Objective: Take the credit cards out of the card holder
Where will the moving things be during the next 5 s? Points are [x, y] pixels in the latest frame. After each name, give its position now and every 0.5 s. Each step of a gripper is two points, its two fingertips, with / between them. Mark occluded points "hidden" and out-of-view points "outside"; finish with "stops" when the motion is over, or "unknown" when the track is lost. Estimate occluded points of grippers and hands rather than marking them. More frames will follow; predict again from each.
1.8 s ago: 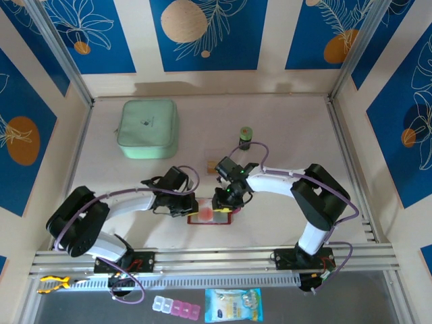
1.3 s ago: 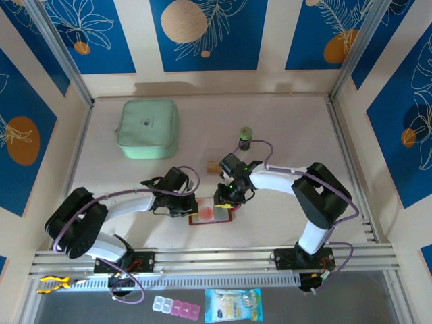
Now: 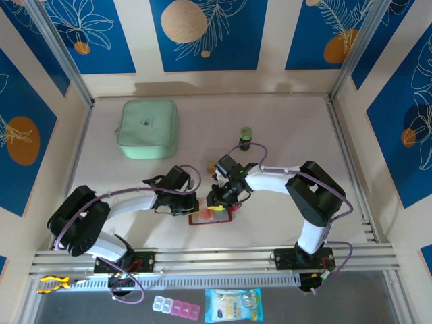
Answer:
first red and white card: [205, 211] [205, 211] [205, 211] [206, 211] [209, 210] [214, 201] [221, 187] [222, 170] [222, 152] [221, 149] [220, 154]
robot's left gripper: [197, 207]/[198, 207] [197, 207]/[198, 207] [197, 207]/[198, 207] [197, 207]/[198, 207] [197, 207]/[198, 207] [196, 208]/[197, 208] [193, 206]/[196, 205] [189, 203]/[192, 202] [185, 204]/[188, 203] [183, 204]/[187, 203] [180, 206]/[184, 206]
robot's right gripper: [212, 201]/[217, 202] [210, 201]/[214, 202] [208, 200]/[214, 201] [210, 199]/[214, 200] [215, 199]/[215, 199] [222, 193]/[223, 194] [229, 179]/[229, 178] [230, 156]/[230, 155] [229, 140]/[229, 140] [228, 143]/[228, 143] [227, 148]/[227, 147]

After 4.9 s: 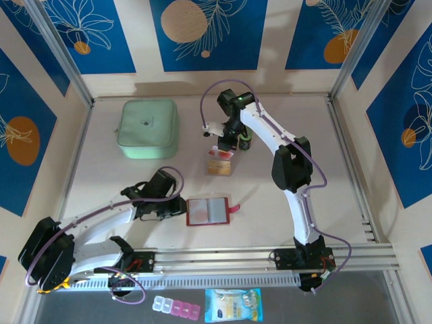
robot's right gripper: [227, 147]/[227, 146] [224, 152]/[225, 149] [227, 141]/[227, 139] [222, 150]/[223, 149] [219, 181]/[221, 180] [220, 185]/[222, 185] [209, 194]/[215, 195] [201, 201]/[206, 202] [200, 204]/[205, 205] [204, 204]/[209, 205] [206, 205]/[211, 205]

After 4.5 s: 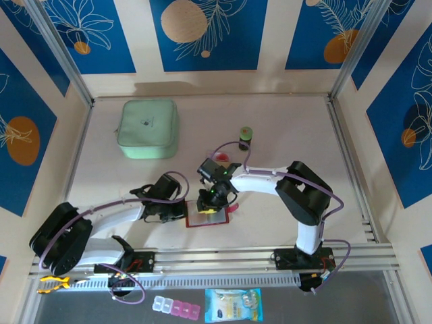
robot's left gripper: [185, 211]/[186, 211] [184, 209]/[185, 208] [189, 205]/[195, 203] [191, 206]/[197, 204] [195, 205]/[200, 203] [199, 203]/[203, 201] [209, 203]/[212, 202] [219, 200]/[224, 198] [220, 197]/[226, 196] [211, 194]/[217, 192] [202, 196]/[208, 194]
robot's right gripper: [204, 204]/[209, 205] [206, 205]/[211, 205] [208, 205]/[211, 206] [209, 205]/[211, 206] [209, 205]/[211, 206] [212, 199]/[216, 200] [222, 191]/[226, 193] [228, 193]/[231, 194] [231, 193]/[235, 194] [229, 197]/[233, 199] [225, 201]/[230, 202]

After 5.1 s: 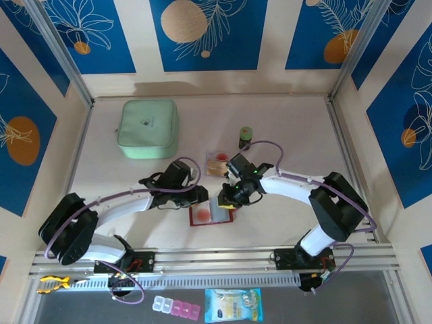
robot's left gripper: [200, 196]/[207, 194] [197, 196]/[204, 194] [196, 197]/[203, 195] [193, 202]/[200, 199] [194, 201]/[198, 200] [195, 205]/[196, 205] [194, 208]/[195, 208] [196, 205]/[198, 205] [198, 208]/[199, 208] stops
robot's right gripper: [223, 199]/[227, 200] [218, 193]/[220, 194] [227, 196]/[228, 196] [229, 196]/[233, 196] [233, 194]/[238, 193] [216, 205]/[218, 205] [225, 210]/[227, 210] [216, 206]/[220, 206] [212, 199]/[216, 200] [213, 201]/[217, 202] [213, 203]/[217, 204]

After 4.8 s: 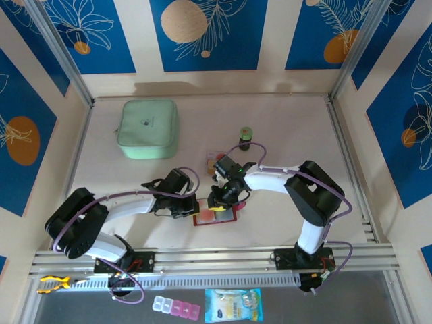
second red and white card: [207, 211] [207, 211] [208, 211] [209, 211] [213, 211] [216, 212] [217, 212] [216, 213] [218, 209] [222, 199] [224, 180]
robot's left gripper: [198, 208]/[198, 208] [198, 208]/[198, 208] [198, 208]/[199, 208] [198, 208]/[199, 208] [198, 208]/[198, 208] [196, 209]/[197, 209] [194, 211]/[195, 211] [194, 211]/[195, 211] [194, 209]/[195, 209] [193, 204]/[195, 204] [190, 200]/[192, 199]
robot's right gripper: [213, 202]/[218, 203] [214, 203]/[217, 204] [214, 203]/[215, 203] [220, 199]/[221, 199] [231, 200]/[231, 200] [227, 199]/[227, 199] [224, 200]/[226, 200] [221, 200]/[223, 201] [224, 200]/[224, 201] [229, 190]/[229, 190] [231, 172]/[231, 172]

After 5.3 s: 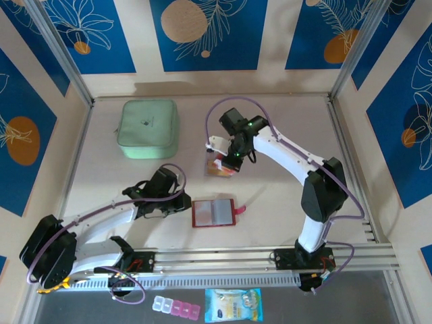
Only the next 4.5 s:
second red and white card: [225, 167] [222, 153] [221, 153] [221, 156] hidden hidden hidden hidden hidden [221, 156]
robot's left gripper: [187, 200]/[189, 200] [185, 202]/[187, 201] [183, 201]/[185, 200] [182, 202]/[184, 201] [186, 202]/[188, 202] [194, 206]/[195, 205] [194, 208]/[194, 208] [192, 210]/[192, 210] stops
robot's right gripper: [232, 159]/[232, 159] [229, 144]/[230, 144] [230, 148]/[231, 147] [230, 148]/[231, 145] [228, 150]/[229, 149] [215, 179]/[217, 178] [211, 190]/[215, 190] [207, 204]/[213, 204] [205, 208]/[210, 209] [204, 209]/[208, 209]

